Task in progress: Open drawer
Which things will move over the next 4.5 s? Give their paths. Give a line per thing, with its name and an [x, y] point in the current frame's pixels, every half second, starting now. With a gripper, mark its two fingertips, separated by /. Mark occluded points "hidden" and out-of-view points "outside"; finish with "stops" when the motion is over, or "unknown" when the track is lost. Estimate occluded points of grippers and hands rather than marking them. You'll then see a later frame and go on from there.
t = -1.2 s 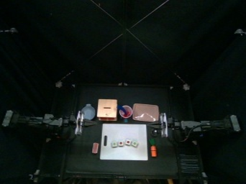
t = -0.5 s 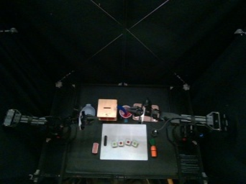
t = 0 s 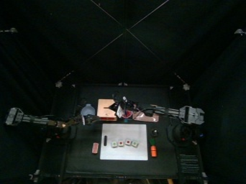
wooden drawer with red front: [108, 114] [108, 114] [108, 114] [108, 114] [108, 114] [107, 116] [107, 120] [107, 123] stops
robot's left gripper: [98, 117]/[99, 120] [101, 121]/[104, 122] [101, 122]/[106, 121] [104, 119]/[110, 119] [106, 120]/[110, 119] [106, 125]/[110, 124] [106, 129]/[110, 129] [106, 132]/[110, 132] stops
robot's right gripper: [111, 108]/[111, 107] [106, 103]/[106, 103] [108, 103]/[108, 103] stops

